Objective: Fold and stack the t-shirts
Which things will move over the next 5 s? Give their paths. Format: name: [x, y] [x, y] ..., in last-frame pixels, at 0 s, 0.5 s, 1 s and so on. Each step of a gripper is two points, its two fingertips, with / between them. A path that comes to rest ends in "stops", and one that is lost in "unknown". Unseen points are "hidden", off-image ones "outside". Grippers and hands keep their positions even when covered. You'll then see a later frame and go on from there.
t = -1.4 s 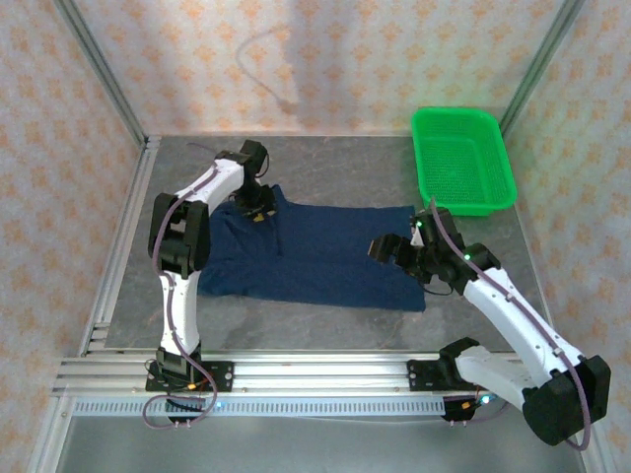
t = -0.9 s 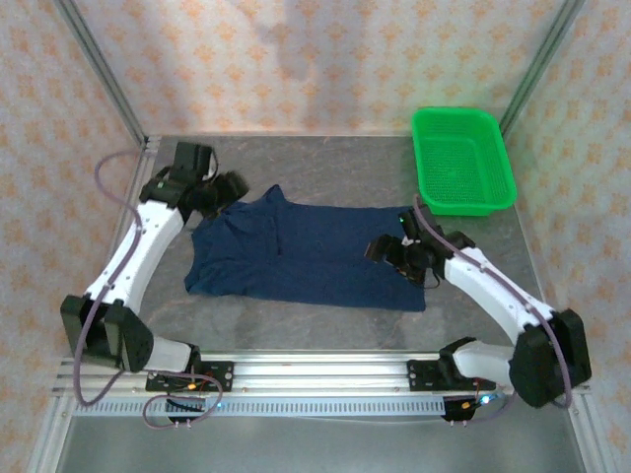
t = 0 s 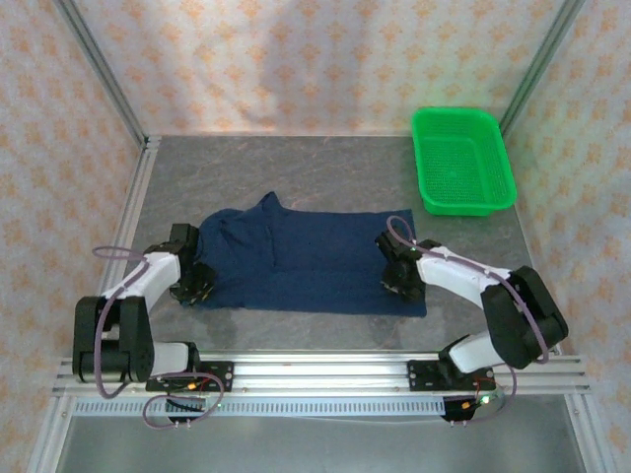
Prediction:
navy blue t-shirt: [303, 260] [306, 263] [308, 265] [310, 266] [310, 264] [314, 266] [317, 267] [318, 267] [317, 269] [305, 277] [303, 280]
robot's left gripper: [204, 293]/[205, 291] [206, 201]/[227, 183] [263, 207]/[277, 203] [261, 205]/[276, 202] [275, 202]/[275, 202] [280, 202]/[280, 202] [261, 274]/[291, 265] [223, 257]/[238, 246] [214, 279]/[221, 273] [199, 314]/[207, 302] [189, 290]/[202, 268]
robot's right gripper: [394, 287]/[402, 291] [361, 231]/[394, 240] [342, 232]/[371, 237] [346, 242]/[375, 248] [345, 241]/[374, 247] [352, 241]/[381, 248] [369, 243]/[399, 253] [367, 248]/[397, 259] [366, 251]/[396, 263] [370, 255]/[392, 266] [382, 257]/[405, 271]

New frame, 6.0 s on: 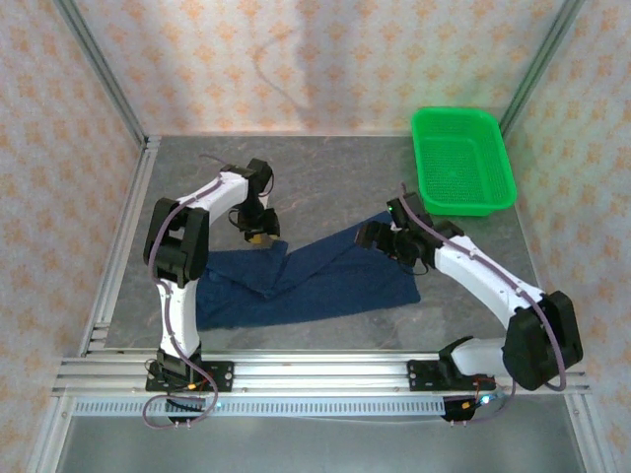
robot's left gripper: [261, 240]/[274, 238] [271, 240]/[277, 239] [288, 231]/[288, 231] [273, 232]/[282, 230] [275, 240]/[283, 239] [281, 243]/[281, 243] [243, 198]/[243, 198] [229, 206]/[229, 206] [222, 204]/[222, 204] [212, 201]/[212, 201] [197, 185]/[197, 185]
robot's right gripper: [363, 239]/[393, 251] [363, 241]/[392, 253] [364, 241]/[392, 253] [364, 240]/[393, 252] [365, 240]/[394, 251] [384, 230]/[413, 245] [382, 211]/[400, 220] [386, 219]/[397, 225] [387, 217]/[395, 222] [391, 205]/[391, 205] [392, 185]/[392, 185]

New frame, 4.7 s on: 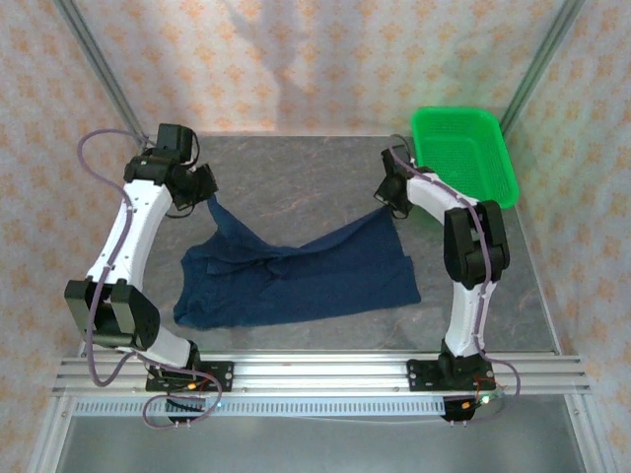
navy blue t-shirt: [295, 273] [295, 269] [295, 266] [296, 262] [299, 255] [299, 248] stops
robot's left gripper: [206, 192]/[206, 192] [189, 186]/[189, 186] [181, 193]/[181, 193] [189, 197]/[189, 197] [198, 183]/[198, 183] [191, 174]/[191, 174] [167, 160]/[187, 139] [205, 250]/[221, 234] [235, 269]/[238, 267] [234, 248]/[237, 245] [199, 223]/[217, 208]
robot's right gripper: [392, 201]/[392, 201] [391, 180]/[391, 180] [389, 177]/[389, 177] [387, 179]/[388, 179] [386, 175]/[386, 175] [384, 169]/[384, 169] [380, 157]/[393, 169] [330, 193]/[352, 206] [328, 221]/[350, 232] [327, 234]/[348, 246] [333, 234]/[355, 246]

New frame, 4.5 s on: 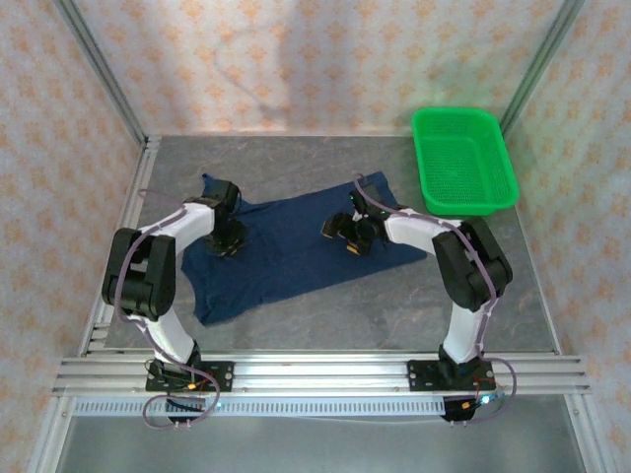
navy blue t-shirt: [298, 246] [299, 246] [300, 246] [303, 254] stops
robot's left gripper: [234, 248]/[237, 246] [199, 223]/[217, 208] [222, 267]/[236, 256] [206, 287]/[219, 276] [209, 208]/[226, 191] [230, 207]/[242, 196] [220, 182]/[229, 171] [223, 173]/[231, 162] [222, 179]/[232, 168] [223, 179]/[232, 169] [229, 180]/[238, 172]
robot's right gripper: [327, 234]/[348, 246] [333, 234]/[355, 246] [351, 230]/[373, 243] [356, 250]/[376, 266] [364, 223]/[387, 239] [361, 212]/[384, 227] stops

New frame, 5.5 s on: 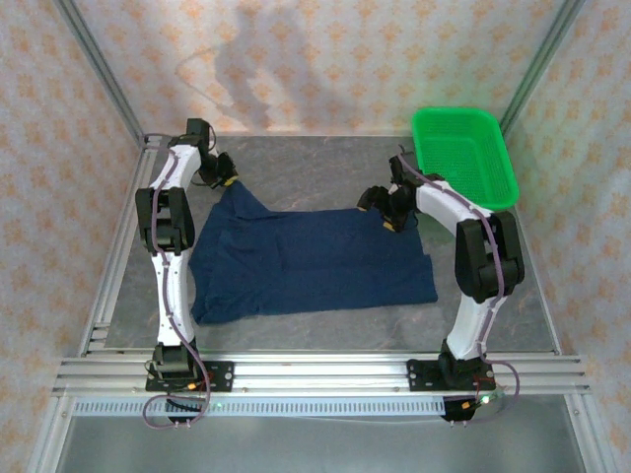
navy blue t-shirt: [305, 257] [305, 257] [305, 257] [305, 257] [305, 257] [305, 257] [305, 256] [303, 254] [304, 255] [307, 262] [308, 270]
robot's left gripper: [233, 179]/[234, 178] [233, 179]/[233, 179] [234, 168]/[234, 168] [235, 175]/[235, 175] [233, 167]/[233, 167] [233, 168]/[233, 168] [232, 166]/[232, 166] [233, 156]/[233, 156] [229, 168]/[229, 168] [222, 198]/[222, 198] [211, 234]/[211, 234]
robot's right gripper: [363, 209]/[384, 223] [370, 206]/[391, 221] [385, 204]/[405, 220] [401, 193]/[419, 210] [394, 186]/[411, 198] [397, 201]/[411, 208] [399, 198]/[408, 202] [403, 195]/[403, 195] [406, 187]/[406, 187] [407, 200]/[407, 200] [413, 216]/[413, 216]

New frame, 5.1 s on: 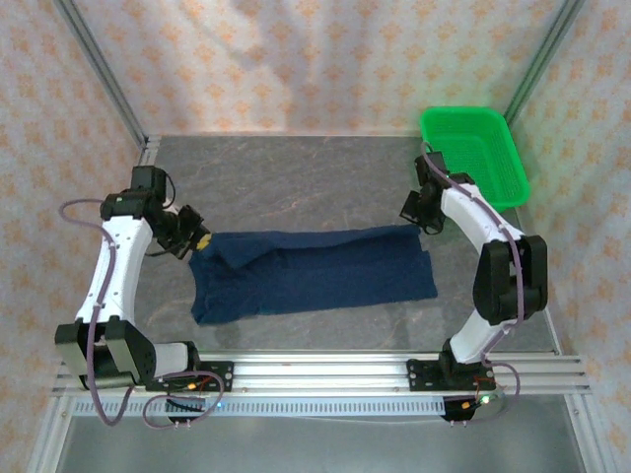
robot's left gripper: [208, 239]/[208, 239] [207, 258]/[207, 258] [210, 283]/[210, 283] [209, 294]/[209, 294] [204, 295]/[212, 288] [223, 256]/[244, 250] [249, 286]/[259, 287] [245, 294]/[252, 295] [250, 298]/[250, 298] [265, 293]/[265, 293] [277, 298]/[277, 298]
robot's right gripper: [416, 220]/[416, 220] [421, 227]/[421, 227] [425, 239]/[425, 239] [424, 243]/[424, 243] [423, 246]/[423, 246] [405, 237]/[429, 249] [397, 230]/[423, 243] stops

